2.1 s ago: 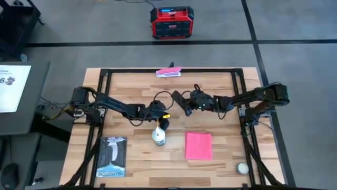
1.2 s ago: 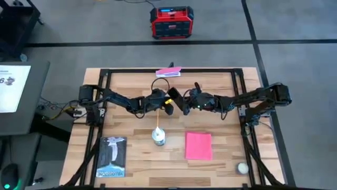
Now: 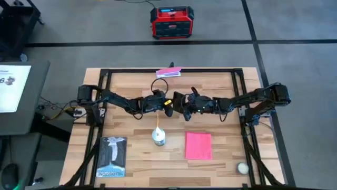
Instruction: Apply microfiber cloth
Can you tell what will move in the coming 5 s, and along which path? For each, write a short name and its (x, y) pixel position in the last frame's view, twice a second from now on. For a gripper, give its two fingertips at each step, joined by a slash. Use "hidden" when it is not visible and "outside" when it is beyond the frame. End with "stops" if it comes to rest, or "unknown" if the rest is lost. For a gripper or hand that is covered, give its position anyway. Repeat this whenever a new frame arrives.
left gripper: (168, 110)/(166, 105) (160, 110)/(159, 105) (153, 109)/(151, 104) (145, 108)/(143, 104) (147, 119)/(145, 114) (149, 129)/(147, 123) (151, 137)/(149, 130) (153, 134)/(152, 125) (154, 133)/(152, 124) (148, 138)/(147, 132) (151, 136)/(149, 128)

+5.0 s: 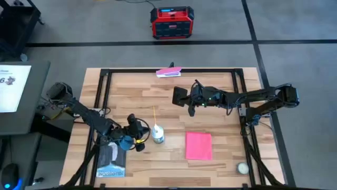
black smartphone: (180, 97) (180, 97) (180, 97) (179, 94) (177, 92) (173, 89) (164, 83) (166, 86) stops
left gripper: (151, 136)/(149, 128) (150, 137)/(149, 130) (149, 136)/(148, 130) (145, 128)/(145, 123) (142, 120)/(142, 115) (143, 119)/(145, 111) (150, 123)/(152, 113) (154, 131)/(157, 118) (153, 132)/(157, 119) (155, 134)/(159, 122) (155, 134)/(159, 123)
right gripper: (179, 100)/(179, 98) (179, 101)/(179, 98) (178, 100)/(179, 98) (178, 98)/(178, 95) (177, 96)/(177, 93) (173, 92)/(173, 90) (165, 86)/(165, 83) (168, 89)/(168, 87) (169, 92)/(169, 89) stops

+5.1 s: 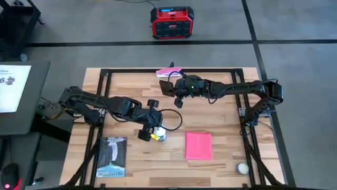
black smartphone: (167, 88) (167, 89) (168, 89) (168, 89) (173, 87) (185, 87) (191, 89) (193, 92) (193, 94) (193, 96) (194, 99)
left gripper: (155, 134)/(159, 123) (156, 132)/(159, 124) (156, 132)/(159, 123) (156, 133)/(159, 122) (156, 128)/(159, 116) (168, 128)/(171, 117) (180, 137)/(185, 125) (188, 147)/(194, 135) (189, 151)/(197, 139) (191, 152)/(198, 141) (194, 150)/(198, 144)
right gripper: (170, 92)/(170, 89) (170, 92)/(170, 90) (170, 93)/(171, 90) (171, 93)/(171, 90) (174, 91)/(175, 88) (184, 91)/(185, 88) (190, 93)/(191, 91) (192, 96)/(192, 94) (192, 98)/(193, 95) (193, 100)/(193, 97) (193, 102)/(194, 100)

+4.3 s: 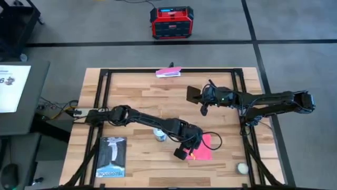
black smartphone: (193, 95) (194, 98) (194, 101) (194, 100) (196, 102) (200, 105) (201, 100) stops
pink microfiber cloth: (199, 146) (200, 145) (201, 145) (199, 140) (196, 128) (193, 113) (194, 107) (197, 103) (198, 104) (198, 106) (197, 108)
left gripper: (190, 153)/(197, 140) (193, 151)/(198, 143) (196, 149)/(198, 145) (195, 144)/(196, 141) (192, 132)/(192, 129) (189, 117)/(189, 115) (194, 110)/(193, 108) (197, 107)/(196, 105) (198, 108)/(197, 105) (198, 109)/(197, 106) (197, 110)/(195, 107)
right gripper: (193, 99)/(193, 96) (193, 101)/(194, 99) (193, 104)/(194, 101) (193, 103)/(194, 101) (194, 106)/(195, 103) (199, 108)/(200, 105) (201, 104)/(202, 101) stops

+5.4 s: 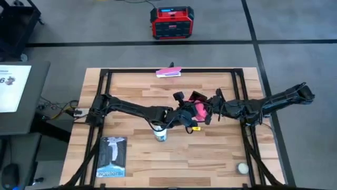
pink microfiber cloth: (196, 109) (192, 103) (188, 96) (179, 98) (168, 106) (156, 113) (156, 121) (156, 121) (155, 122) (154, 123) (153, 125)
left gripper: (195, 111)/(194, 108) (189, 108)/(187, 105) (182, 105)/(181, 102) (173, 107)/(171, 104) (162, 111)/(160, 109) (150, 116)/(149, 114) (151, 126)/(149, 123) (150, 125)/(149, 122) (150, 124)/(148, 120) (150, 124)/(147, 118) (151, 124)/(147, 117)

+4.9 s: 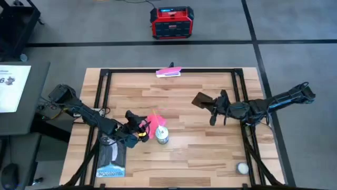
black smartphone: (203, 101) (203, 101) (203, 101) (203, 101) (203, 101) (203, 102) (202, 103) (194, 105) (183, 108) (175, 112) (175, 114)
white spray can with straw: (162, 135) (162, 135) (163, 135) (164, 136) (169, 141) (175, 146) stops
left gripper: (151, 123)/(147, 117) (154, 125)/(146, 119) (156, 128)/(151, 123) (158, 131)/(154, 125) (165, 133)/(163, 129) (175, 137)/(174, 134) (166, 122)/(165, 120) (156, 107)/(155, 105) (156, 107)/(155, 105) (159, 111)/(159, 109) (164, 114)/(164, 112)
right gripper: (201, 103)/(202, 101) (201, 103)/(202, 101) (201, 103)/(202, 101) (201, 103)/(202, 101) (201, 104)/(202, 101) (201, 104)/(202, 102) (200, 106)/(201, 103) (193, 107)/(194, 104) (183, 108)/(184, 105) (177, 111)/(178, 108) (176, 112)/(177, 110)

